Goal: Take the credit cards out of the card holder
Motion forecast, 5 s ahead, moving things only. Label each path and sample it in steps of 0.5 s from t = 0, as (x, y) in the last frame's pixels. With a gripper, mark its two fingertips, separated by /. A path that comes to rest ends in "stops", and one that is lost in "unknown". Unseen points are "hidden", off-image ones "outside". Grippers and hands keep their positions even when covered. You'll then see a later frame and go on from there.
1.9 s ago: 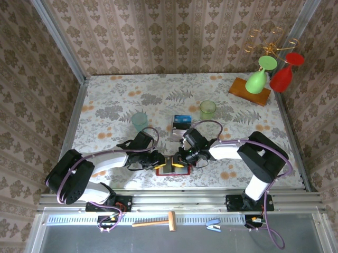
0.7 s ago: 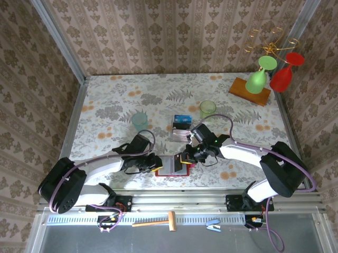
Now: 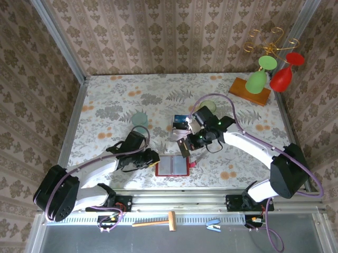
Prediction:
black credit card: (183, 148) (187, 136) (184, 129) (182, 123) (182, 124) (182, 125) (182, 125) (182, 125) hidden (182, 125) (182, 125)
robot's left gripper: (156, 162)/(159, 160) (152, 157)/(155, 155) (148, 155)/(151, 153) (147, 154)/(150, 152) (146, 154)/(149, 152) (146, 155)/(149, 152) (147, 154)/(150, 152) (153, 157)/(156, 155) (156, 163)/(160, 161) stops
robot's right gripper: (186, 147)/(187, 147) (190, 134)/(190, 134) (186, 126)/(186, 126) (183, 118)/(183, 118) (183, 120)/(183, 120) (183, 125)/(183, 123) (183, 121)/(184, 119) (183, 132)/(184, 129) (183, 141)/(185, 138) (180, 146)/(182, 144) (174, 151)/(175, 151)

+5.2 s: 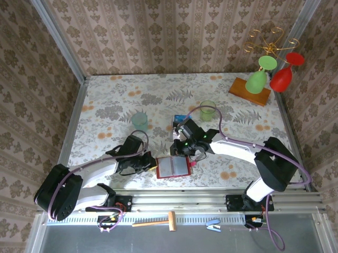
robot's left gripper: (156, 165)/(157, 165) (157, 167)/(157, 166) (157, 167)/(157, 167) (157, 167)/(157, 167) (157, 167)/(157, 167) (157, 166)/(158, 166) (158, 163)/(162, 161) (160, 165)/(164, 162) (163, 164)/(165, 162) (164, 163)/(166, 162) (166, 159)/(169, 157)
robot's right gripper: (171, 154)/(172, 154) (166, 160)/(168, 160) (165, 164)/(168, 165) (166, 166)/(170, 167) (167, 166)/(171, 167) (169, 165)/(172, 166) (169, 164)/(172, 165) (168, 163)/(171, 165) (168, 163)/(171, 165) (168, 163)/(171, 165) (174, 155)/(178, 156)

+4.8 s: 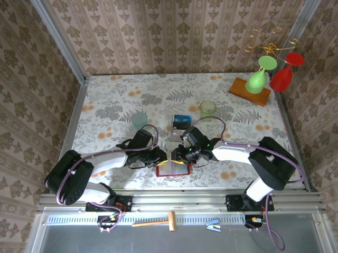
robot's left gripper: (166, 161)/(168, 159) (170, 154)/(174, 152) (178, 155)/(182, 153) (180, 154)/(185, 152) (178, 155)/(183, 153) (167, 159)/(169, 157) (162, 165)/(164, 164) (160, 166)/(162, 164) stops
robot's right gripper: (171, 159)/(175, 160) (180, 153)/(184, 154) (189, 150)/(193, 151) (189, 151)/(194, 152) (187, 152)/(191, 154) (178, 159)/(181, 160) (170, 164)/(173, 164) (167, 163)/(170, 164) (166, 164)/(170, 165) (167, 165)/(171, 165) (168, 165)/(173, 165)

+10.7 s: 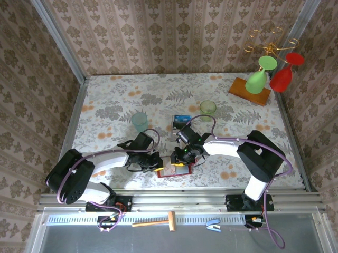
pink credit card: (170, 166) (170, 166) (170, 166) (170, 166) (171, 166) (173, 165) (176, 164) (178, 159) (184, 149) (184, 139) (182, 132)
robot's left gripper: (162, 167)/(163, 167) (162, 167)/(163, 167) (163, 167)/(163, 167) (163, 167)/(163, 167) (163, 167)/(163, 167) (163, 167)/(163, 167) (163, 167)/(163, 167) (161, 166)/(163, 166) (160, 162)/(162, 161) (157, 160)/(159, 159) (153, 159)/(155, 158)
robot's right gripper: (172, 163)/(176, 164) (171, 163)/(175, 164) (171, 164)/(175, 165) (171, 164)/(174, 165) (172, 163)/(173, 164) (177, 162)/(178, 162) (179, 161)/(179, 161) (180, 157)/(181, 157) (185, 146)/(185, 146) (184, 137)/(184, 136) (182, 128)/(182, 127)

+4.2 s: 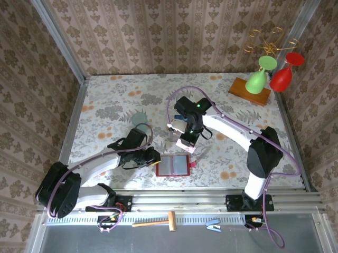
pink credit card: (186, 146) (182, 134) (182, 132) (182, 129) (182, 132) stops
robot's left gripper: (159, 161)/(161, 160) (155, 159)/(158, 158) (152, 159)/(154, 157) (150, 159)/(152, 157) (149, 159)/(152, 157) (144, 157)/(148, 154) (125, 150)/(139, 141) (106, 140)/(123, 133) (95, 136)/(114, 132) (96, 124)/(115, 122) (99, 122)/(117, 121)
robot's right gripper: (186, 144)/(186, 143) (183, 132)/(183, 131) (181, 125)/(181, 125) (182, 126)/(182, 126) (182, 130)/(182, 130) (184, 130)/(185, 126) (193, 134)/(201, 119) (210, 128)/(226, 118) (228, 120)/(247, 119) (233, 117)/(252, 119) (227, 117)/(245, 117)

